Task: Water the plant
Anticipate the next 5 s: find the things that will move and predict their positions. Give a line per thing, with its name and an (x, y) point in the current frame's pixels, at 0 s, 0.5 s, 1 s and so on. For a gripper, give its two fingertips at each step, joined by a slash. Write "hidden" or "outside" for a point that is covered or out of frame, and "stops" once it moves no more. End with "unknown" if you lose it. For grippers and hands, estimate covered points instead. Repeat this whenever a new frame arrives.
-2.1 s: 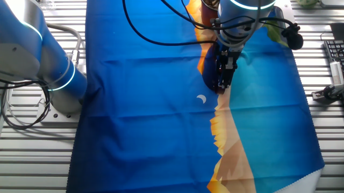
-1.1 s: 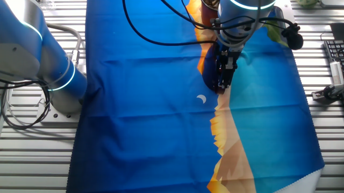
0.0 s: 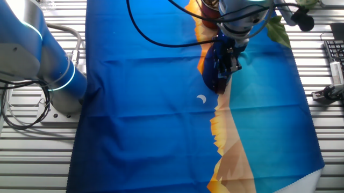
gripper: (218, 64)/(223, 77) (220, 70)/(220, 70) (220, 69)/(220, 69) (223, 65)/(223, 65) (223, 63)/(223, 63) (223, 62)/(223, 62) (222, 61)/(222, 61) (222, 60)/(222, 60) (222, 57)/(222, 57) (221, 55)/(221, 55) (224, 50)/(224, 50)

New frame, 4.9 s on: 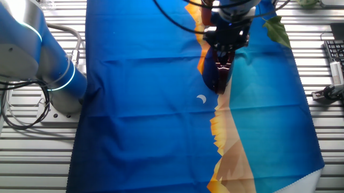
gripper: (222, 52)/(222, 52) (226, 47)/(226, 47) (227, 44)/(227, 44) (227, 44)/(227, 44) (226, 43)/(227, 44) (222, 43)/(231, 44) (217, 42)/(236, 44) (211, 40)/(243, 43) stops

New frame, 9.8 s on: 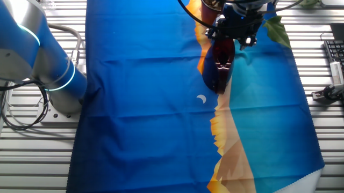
gripper: (215, 42)/(240, 46) (215, 44)/(240, 44) (216, 44)/(241, 43) (214, 44)/(239, 44) (211, 44)/(236, 44) (210, 44)/(235, 44) (210, 45)/(235, 45) stops

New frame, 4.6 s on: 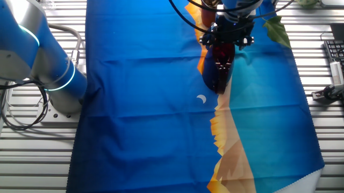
gripper: (209, 47)/(239, 47) (210, 48)/(240, 48) (211, 48)/(241, 48) (211, 50)/(241, 49) (210, 51)/(240, 51) (210, 52)/(240, 51) (210, 53)/(240, 52) (210, 53)/(239, 53) stops

